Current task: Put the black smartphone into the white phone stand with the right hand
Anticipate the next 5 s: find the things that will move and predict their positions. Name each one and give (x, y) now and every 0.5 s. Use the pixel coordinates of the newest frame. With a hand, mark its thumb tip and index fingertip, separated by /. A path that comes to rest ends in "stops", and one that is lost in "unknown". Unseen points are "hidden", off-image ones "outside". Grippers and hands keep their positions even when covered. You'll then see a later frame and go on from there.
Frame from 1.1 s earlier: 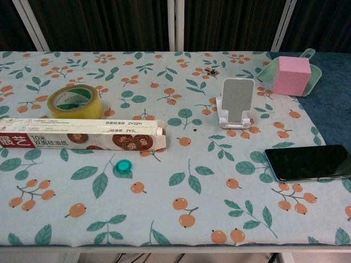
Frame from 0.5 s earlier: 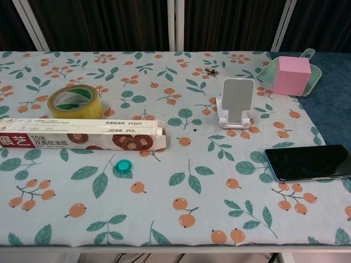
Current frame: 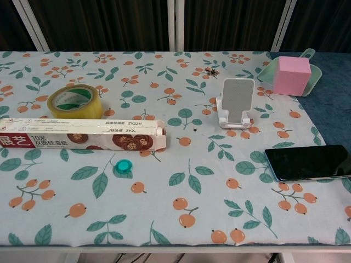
black smartphone: (310, 163) (310, 163) (310, 163) (310, 161) (309, 161) (309, 153) (308, 149) (323, 96) (319, 40) (297, 61) (272, 68)
silver and black robot hand: outside (347, 182)/(306, 125) (331, 186)/(295, 128) (323, 180)/(297, 127) (322, 179)/(299, 124) (324, 172)/(302, 121) (323, 167)/(305, 117) (344, 110)/(321, 66) (345, 36)/(305, 2) (324, 40)/(269, 3) (296, 47)/(235, 19)

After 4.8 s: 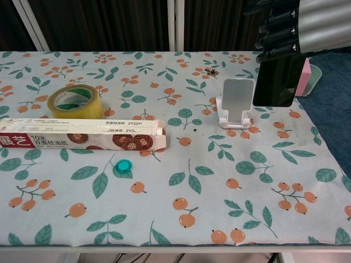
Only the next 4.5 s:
black smartphone: (281, 65) (258, 71) (250, 74) (245, 78) (245, 82) stops
silver and black robot hand: (305, 44)/(244, 12) (281, 51)/(220, 28) (273, 55)/(211, 35) (269, 60)/(207, 40) (267, 64)/(206, 45) (268, 66)/(205, 47) (274, 68)/(206, 46) (280, 56)/(220, 9) outside outside

